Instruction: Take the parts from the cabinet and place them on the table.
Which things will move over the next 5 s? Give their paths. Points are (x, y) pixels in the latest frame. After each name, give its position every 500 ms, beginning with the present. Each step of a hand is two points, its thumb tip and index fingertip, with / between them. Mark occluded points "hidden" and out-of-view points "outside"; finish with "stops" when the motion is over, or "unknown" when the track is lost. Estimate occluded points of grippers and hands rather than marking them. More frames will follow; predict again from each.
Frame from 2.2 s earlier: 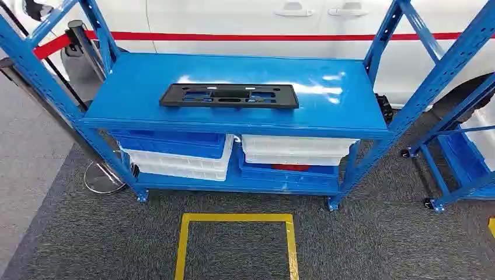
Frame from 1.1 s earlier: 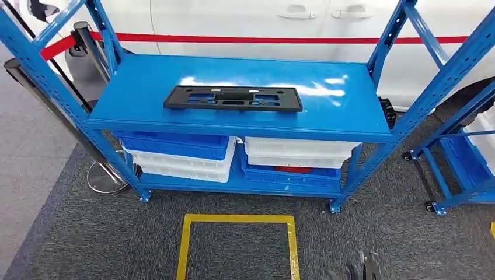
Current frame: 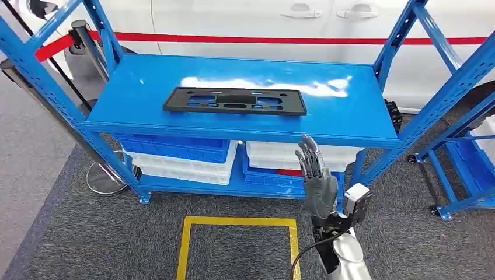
black license plate bracket: (235, 101) (227, 102) (239, 102) (244, 105) (246, 117) (247, 140) (258, 161) (260, 169) (258, 170) (260, 171) (267, 171)
right robot hand: (333, 179)/(307, 136) (364, 212)/(299, 115) (370, 227)/(305, 130) (361, 229)/(293, 133) (357, 227)/(288, 133) (355, 227)/(285, 134) (354, 228)/(283, 136) (314, 225)/(271, 128) (272, 224)/(255, 138) (243, 226)/(243, 162) (229, 231)/(230, 185)

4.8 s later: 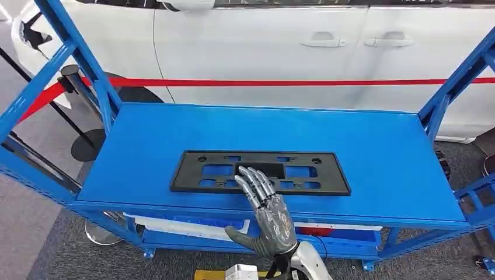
black license plate bracket: (261, 172) (264, 171) (258, 171) (264, 172) (254, 171) (261, 166) (254, 156) (260, 151) (253, 149) (255, 148) (258, 140)
right robot hand: (227, 228)/(236, 177) (233, 230)/(225, 187) (237, 223)/(220, 183) (237, 216)/(217, 179) (239, 211)/(214, 175) (237, 190)/(211, 154) (243, 177)/(217, 144) (251, 168)/(226, 142) (257, 163)/(236, 144) (260, 160)/(247, 150) (265, 153)/(251, 144)

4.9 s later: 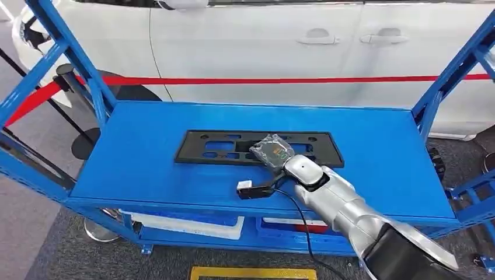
black license plate bracket: (259, 148) (253, 110) (255, 87) (269, 89) (280, 96) (280, 116) (278, 138) (290, 148) (320, 153) (315, 158) (317, 152)
right robot hand: (264, 159)/(251, 150) (268, 131)/(255, 119) (272, 115)/(266, 102) (274, 119)/(286, 107) (277, 130)/(299, 119) (277, 154)/(297, 143) (275, 171)/(293, 162) (287, 187)/(304, 176) (316, 212)/(333, 198) (308, 217)/(327, 202) (305, 215)/(326, 200)

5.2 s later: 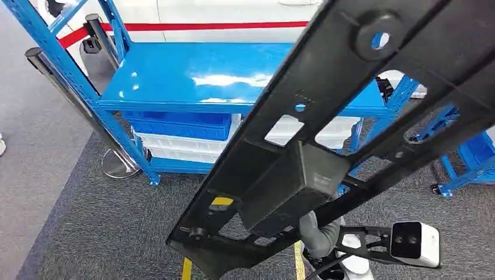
black license plate bracket: (321, 144) (339, 153) (348, 149) (346, 155) (343, 153) (342, 156) (346, 159) (359, 169) (365, 167) (345, 163) (318, 157)
right robot hand: (306, 211)/(328, 195) (320, 219)/(341, 201) (329, 217)/(348, 200) (328, 220)/(347, 203) (327, 219)/(346, 202) (326, 221)/(346, 204) (329, 224)/(348, 207) (338, 237)/(358, 219) (342, 236)/(362, 219) (330, 231)/(349, 214) (310, 222)/(330, 206)

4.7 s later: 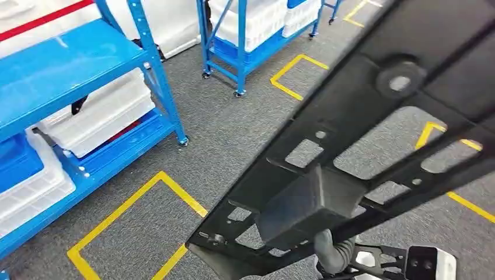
black license plate bracket: (333, 164) (307, 152) (319, 149) (330, 146) (336, 143) (335, 142) (331, 141) (335, 144) (340, 146) (341, 145) (343, 143)
right robot hand: (323, 231)/(341, 214) (302, 216)/(323, 200) (311, 211)/(331, 198) (321, 207)/(339, 195) (325, 201)/(343, 190) (324, 199)/(342, 189) (323, 196)/(339, 186) (326, 199)/(342, 189) (330, 202)/(346, 191) stops

